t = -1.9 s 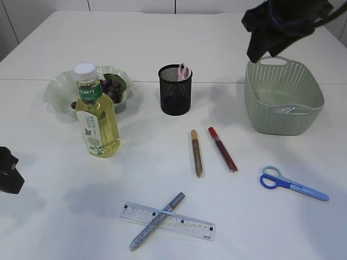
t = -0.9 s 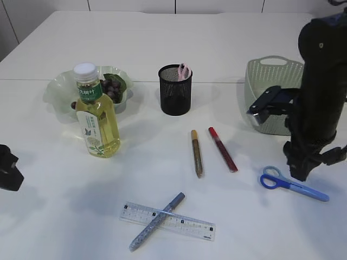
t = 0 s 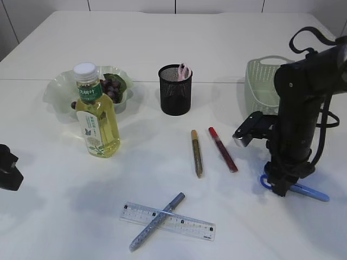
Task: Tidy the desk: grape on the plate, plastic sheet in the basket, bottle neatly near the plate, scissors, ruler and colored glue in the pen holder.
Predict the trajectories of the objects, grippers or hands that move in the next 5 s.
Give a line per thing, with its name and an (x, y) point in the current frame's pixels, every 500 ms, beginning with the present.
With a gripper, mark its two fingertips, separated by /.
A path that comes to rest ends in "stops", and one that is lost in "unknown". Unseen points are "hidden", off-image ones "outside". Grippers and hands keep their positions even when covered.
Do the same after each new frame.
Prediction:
blue scissors: (293, 185) (290, 186) (283, 188) (269, 182) (239, 155) (193, 76) (171, 29) (171, 45) (174, 71) (176, 88) (176, 88)
robot's left gripper: outside/(17, 183) outside/(16, 183) outside/(16, 183) outside/(17, 183) outside/(18, 183) outside/(19, 184) outside/(17, 190) stops
robot's right gripper: (280, 192)/(288, 176) (279, 194)/(287, 178) (277, 191)/(281, 185) (259, 187)/(265, 182) (241, 167)/(247, 163) (185, 54)/(191, 54) (166, 23)/(172, 24) (167, 45)/(173, 43) (164, 35)/(179, 33) (191, 44)/(208, 46) (219, 85)/(237, 82)

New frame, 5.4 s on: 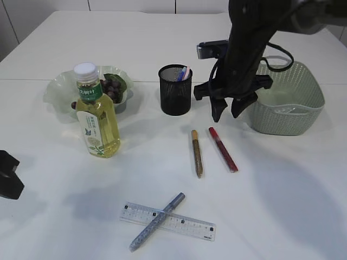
clear plastic ruler: (168, 221) (168, 221) (168, 221) (168, 221) (168, 221) (168, 221) (169, 223) (169, 225) stops
robot's left gripper: outside/(17, 192) outside/(18, 192) outside/(18, 191) outside/(16, 192) outside/(10, 188) outside/(11, 185) outside/(11, 185) outside/(10, 185) stops
robot's right gripper: (216, 119)/(233, 116) (216, 132)/(233, 128) (184, 144)/(201, 137) (159, 195)/(175, 182) (136, 217)/(149, 199) (129, 219)/(144, 194) (127, 221)/(141, 196) (130, 226)/(144, 200) (130, 219)/(140, 200) (132, 218)/(140, 204) (132, 218)/(140, 204)

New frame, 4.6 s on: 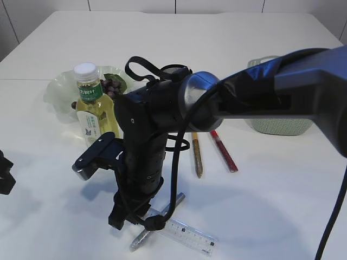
clear plastic ruler: (171, 227) (169, 227) (161, 213) (174, 157) (176, 80) (160, 32) (165, 42) (169, 53) (173, 65) (176, 76) (176, 76)
silver glitter glue pen: (157, 221) (156, 220) (151, 217) (155, 220) stops
robot's left gripper: outside/(9, 187) outside/(9, 187) outside/(9, 187) outside/(8, 187) outside/(6, 193) outside/(3, 199) stops
robot's right gripper: (132, 218)/(140, 204) (131, 216)/(140, 202) (122, 199)/(131, 186) (141, 139)/(152, 131) (162, 48)/(172, 50) outside (158, 6)/(168, 4) (161, 20)/(172, 17) (171, 15)/(187, 14) (209, 47)/(226, 46) (217, 97)/(230, 94)

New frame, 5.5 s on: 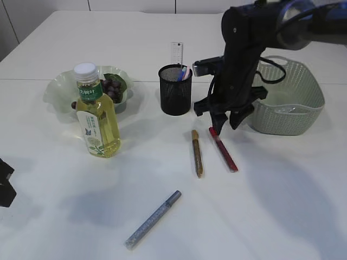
red glitter glue pen: (223, 149) (222, 150) (221, 150) (206, 102) (183, 38) (176, 57) (168, 76) (171, 88) stops
robot's left gripper: outside/(9, 200) outside/(9, 200) outside/(9, 199) outside/(11, 196) outside/(12, 195) outside/(12, 196) outside/(11, 196) outside/(10, 199) outside/(12, 196) outside/(15, 195) outside/(16, 194)
robot's right gripper: (217, 131)/(232, 127) (214, 148)/(229, 144) (216, 151)/(223, 149) (212, 133)/(216, 132) (177, 35)/(180, 37) (172, 23)/(175, 23) (169, 44)/(179, 42) (179, 21)/(192, 23) (210, 73)/(226, 73) (186, 121)/(202, 118) (186, 141)/(202, 139)

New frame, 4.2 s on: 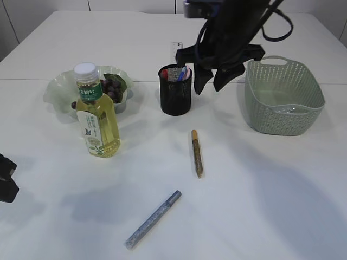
gold glitter glue pen: (197, 153) (197, 153) (197, 153) (197, 153) (196, 153) (192, 137) (184, 73) (180, 36) (178, 42) (177, 51) (173, 76)
robot's left gripper: outside/(12, 195) outside/(16, 195) (1, 190)/(18, 190) (1, 188)/(19, 189) (2, 188)/(19, 188) (2, 188)/(19, 188) (1, 189)/(19, 189) outside/(15, 192) outside/(13, 193) outside/(17, 195) outside/(17, 195)
robot's right gripper: (197, 90)/(215, 88) (185, 134)/(201, 131) (189, 142)/(204, 140) (189, 150)/(204, 147) (192, 149)/(198, 148) (191, 139)/(194, 139) (179, 65)/(181, 66) (176, 19)/(178, 20) (176, 37)/(179, 36) (173, 45)/(178, 44) (173, 44)/(183, 44)

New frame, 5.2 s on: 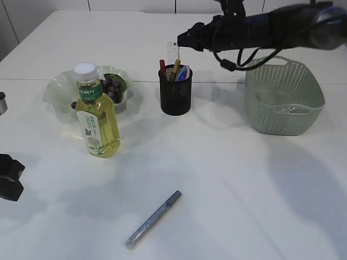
silver glitter glue pen: (153, 219) (153, 219) (153, 219) (153, 219) (153, 219) (153, 219) (153, 219) (155, 220) (161, 208) (166, 152) (173, 85)
robot's left gripper: (0, 192)/(17, 194) (4, 187)/(21, 189) (6, 185)/(23, 186) (13, 179)/(30, 179) (13, 179)/(30, 179) (13, 179)/(30, 179) (13, 179)/(30, 180) (13, 179)/(30, 180) (13, 179)/(30, 180) (13, 179)/(30, 180) (11, 184)/(28, 184)
robot's right gripper: (180, 40)/(191, 41) (213, 64)/(229, 64) (198, 123)/(216, 121) (165, 186)/(188, 189) (148, 206)/(167, 215) (147, 210)/(165, 221) (153, 207)/(169, 218) (157, 211)/(172, 221) (164, 216)/(170, 219) (168, 134)/(174, 136) (173, 65)/(178, 67)

